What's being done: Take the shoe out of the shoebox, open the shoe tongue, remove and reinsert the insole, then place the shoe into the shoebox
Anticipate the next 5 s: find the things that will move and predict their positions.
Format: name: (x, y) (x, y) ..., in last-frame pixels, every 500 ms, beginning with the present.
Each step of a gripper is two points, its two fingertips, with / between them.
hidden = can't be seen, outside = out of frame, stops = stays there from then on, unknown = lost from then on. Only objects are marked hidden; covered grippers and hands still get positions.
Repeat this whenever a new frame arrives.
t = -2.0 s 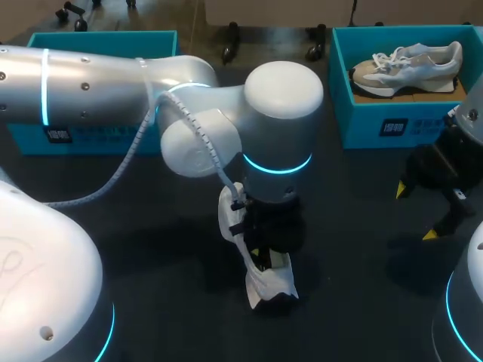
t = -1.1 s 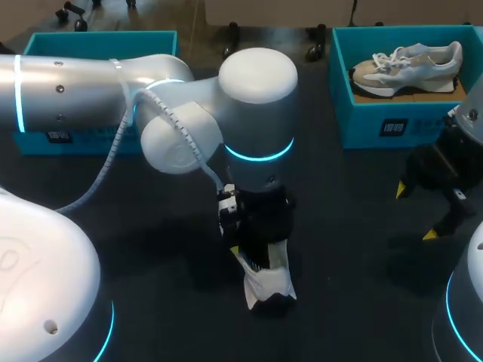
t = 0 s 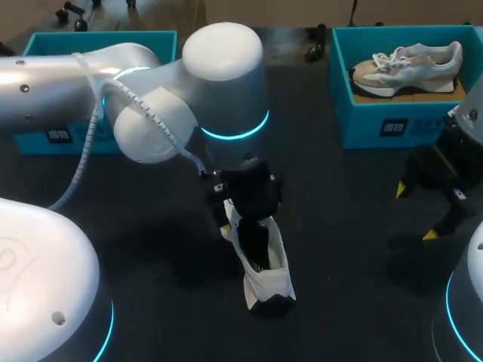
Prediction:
robot's left gripper: (269, 210)/(230, 227) (257, 176)/(219, 195) (241, 156)/(222, 165) (251, 181)/(239, 187) (255, 212)/(243, 216) (259, 195)/(246, 200) (263, 227)/(251, 230) (264, 220)/(251, 225) (275, 204)/(242, 225) (274, 207)/(243, 238) (270, 221)/(258, 260)

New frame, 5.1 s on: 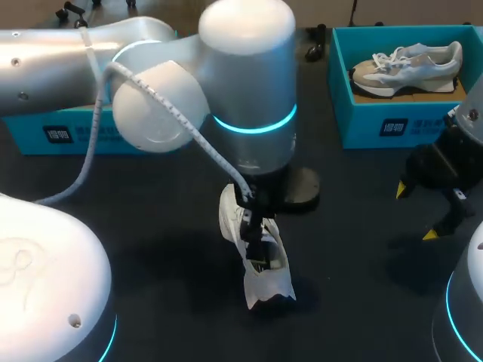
white sneaker with black logo: (256, 246) (256, 246) (256, 246) (256, 246) (256, 245) (257, 241) (259, 236) (256, 205) (236, 156) (204, 94) (171, 37)
robot's left gripper: (268, 219)/(260, 260) (262, 238)/(277, 280) (268, 258)/(284, 300) (271, 264)/(288, 304) (274, 280)/(287, 310) (278, 293)/(283, 304) (281, 291)/(284, 298) (275, 262)/(277, 270) (245, 207)/(247, 214) (200, 139)/(201, 145) (161, 66)/(161, 71)

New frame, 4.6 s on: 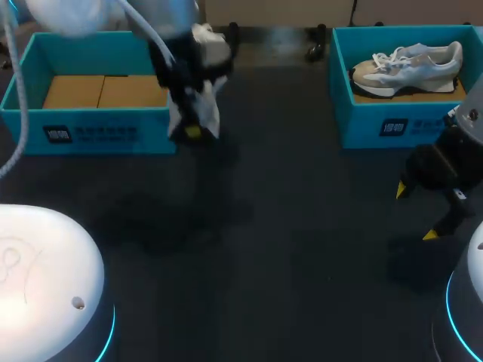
white sneaker with black logo: (198, 81) (165, 26) (163, 17) (139, 11) (99, 8) (69, 6) (74, 7) (82, 11) (82, 20) (91, 23) (94, 48)
robot's left gripper: (191, 123)/(192, 129) (152, 57)/(151, 62) (152, 46)/(152, 50) (125, 29)/(125, 33) (74, 17)/(73, 20) (47, 21)/(44, 24) (36, 21)/(30, 24) (33, 21)/(26, 24) (13, 25)/(4, 26) (24, 23)/(15, 23) (30, 42)/(22, 41)

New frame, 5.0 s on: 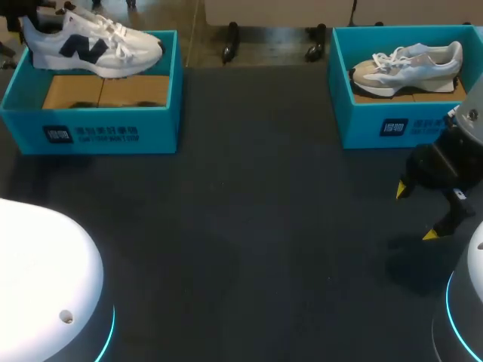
white sneaker with black logo: (94, 48) (92, 63) (94, 66) (91, 60) (92, 69) (93, 77) (95, 84) (96, 88) (99, 92) (100, 98) (100, 103)
robot's left gripper: (30, 42)/(22, 41) (32, 61)/(24, 60) (35, 67)/(27, 67) (33, 62)/(25, 62) (34, 71)/(26, 71) (39, 85)/(31, 85) (38, 95)/(31, 95) (40, 95)/(33, 95) (47, 103)/(40, 103) (44, 108)/(37, 108) (46, 115)/(39, 115)

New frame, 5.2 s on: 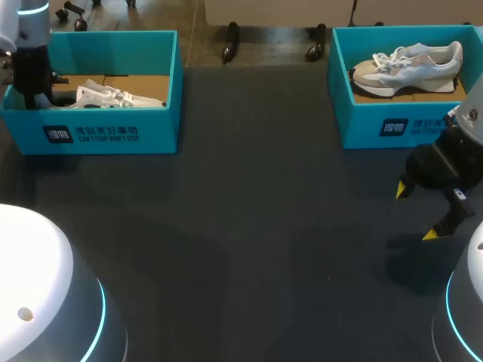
robot's left gripper: (46, 117)/(39, 118) (47, 121)/(40, 121) (47, 119)/(39, 119) (59, 113)/(30, 114) (64, 90)/(27, 93) (46, 76)/(7, 77) (36, 69)/outside stops
robot's right gripper: (426, 237)/(403, 200) (426, 237)/(403, 200) (426, 237)/(403, 200) (426, 237)/(403, 200) (426, 237)/(403, 200) (426, 237)/(403, 200) (426, 237)/(403, 200) (451, 184)/(443, 149) (456, 158)/(451, 125) (453, 135)/(466, 108) (450, 90)/(476, 79)

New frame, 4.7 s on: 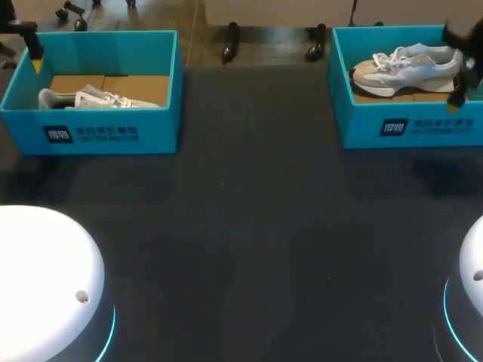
robot's right gripper: (451, 108)/(470, 87) (451, 90)/(477, 79) (444, 58)/(480, 53) (434, 44)/(474, 44) (425, 39)/(464, 33) (423, 47)/(461, 39) (429, 45)/(466, 37) (431, 47)/(466, 38) (437, 54)/(470, 45) (437, 57)/(470, 50) (441, 62)/(467, 57)

